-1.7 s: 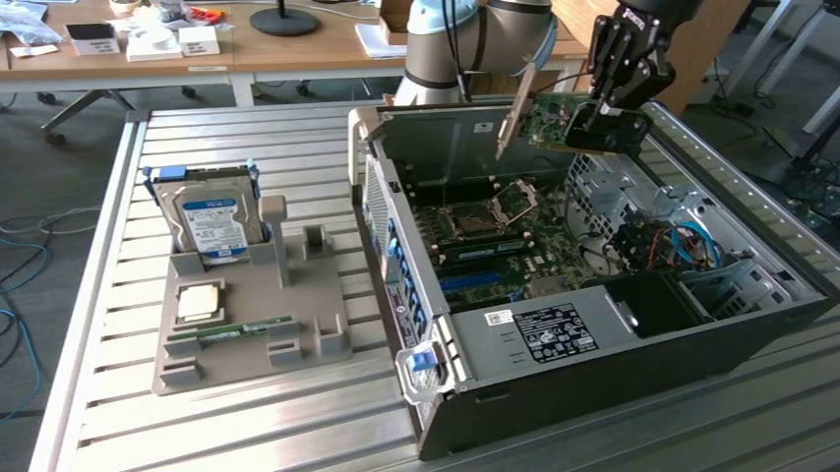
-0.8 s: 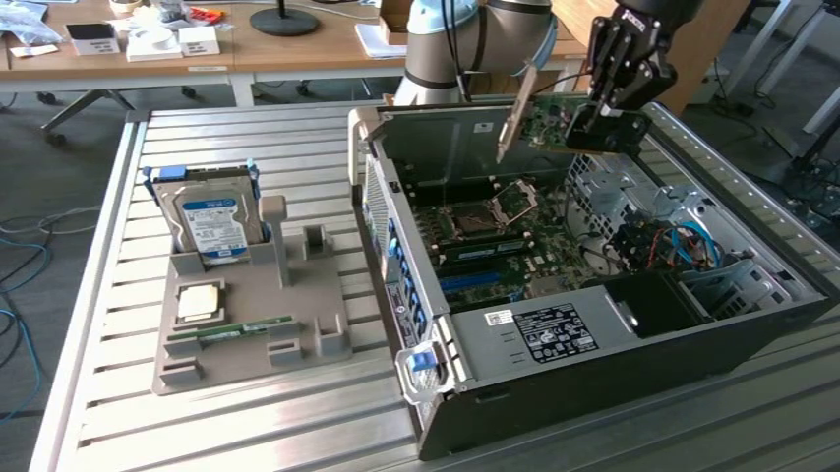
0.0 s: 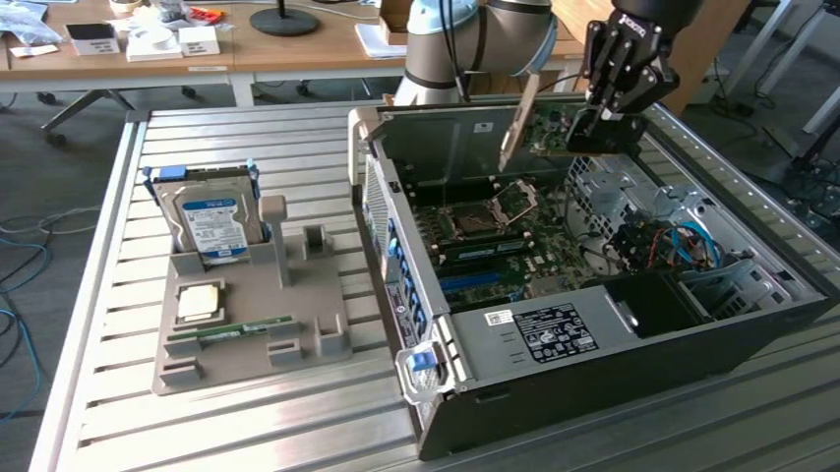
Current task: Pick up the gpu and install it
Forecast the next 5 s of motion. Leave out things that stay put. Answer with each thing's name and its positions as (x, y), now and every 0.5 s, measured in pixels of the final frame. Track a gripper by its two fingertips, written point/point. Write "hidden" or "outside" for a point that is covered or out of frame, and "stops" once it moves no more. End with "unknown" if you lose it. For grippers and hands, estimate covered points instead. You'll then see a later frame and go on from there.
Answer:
green graphics card with black fan: (575, 127) (573, 130) (570, 133) (568, 136) (566, 138) (563, 144) (560, 149) (559, 151) (557, 154) (556, 157) (555, 161)
gripper: (589, 120)/(596, 129) (589, 123)/(596, 132) (585, 127)/(593, 136) (580, 131)/(587, 140) (578, 132)/(585, 141) (575, 136)/(582, 145) (571, 141)/(579, 150) (570, 143)/(577, 152) (570, 143)/(577, 152) (568, 148)/(575, 157) (565, 153)/(573, 162)

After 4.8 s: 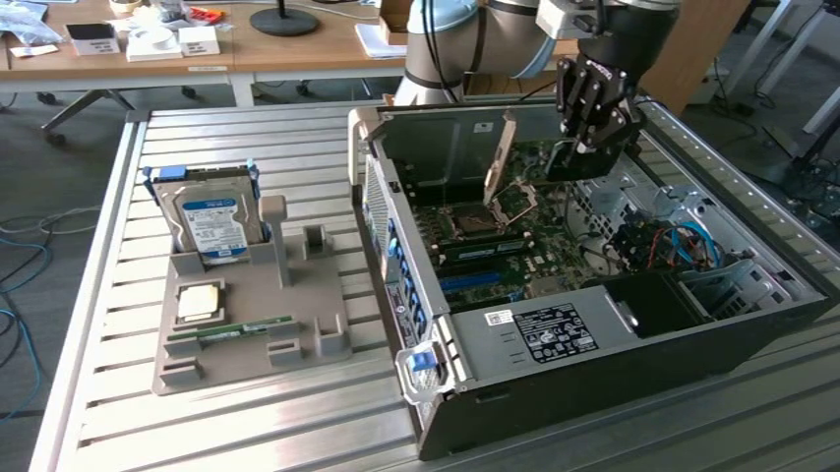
green graphics card with black fan: (555, 159) (554, 162) (553, 164) (553, 164) (551, 166) (549, 169) (547, 172) (547, 174) (545, 177) stops
gripper: (566, 151)/(574, 160) (564, 155)/(571, 164) (564, 156)/(571, 165) (564, 156)/(571, 165) (564, 157)/(571, 166) (562, 160)/(569, 170) (560, 164)/(567, 173) (560, 166)/(566, 175) (559, 168)/(566, 177) (557, 171)/(564, 180) (556, 174)/(562, 184)

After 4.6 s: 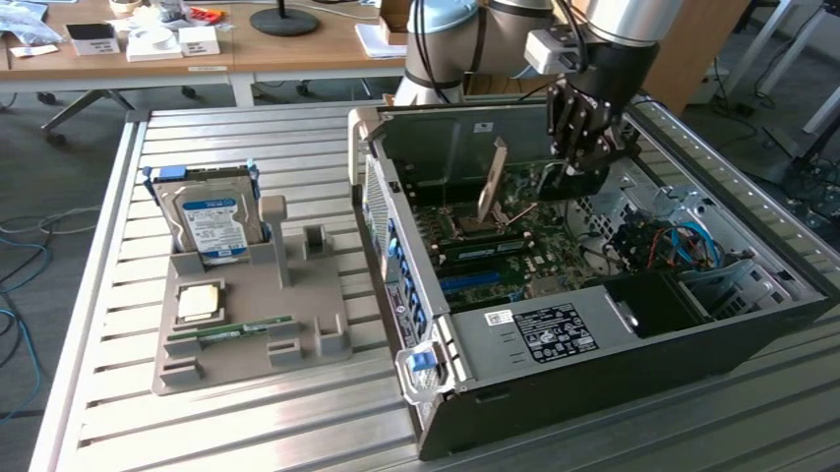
green graphics card with black fan: (543, 181) (542, 183) (541, 185) (539, 187) (538, 189) (538, 191) (538, 192) (540, 193) (540, 196) (536, 197) (533, 201)
gripper: (557, 172)/(564, 181) (555, 175)/(562, 184) (553, 176)/(560, 185) (552, 178)/(558, 188) (551, 181)/(557, 190) (551, 182)/(557, 191) (552, 183)/(558, 192) (553, 185)/(560, 195) (555, 187)/(561, 197) (551, 188)/(558, 199) (548, 191)/(554, 201)

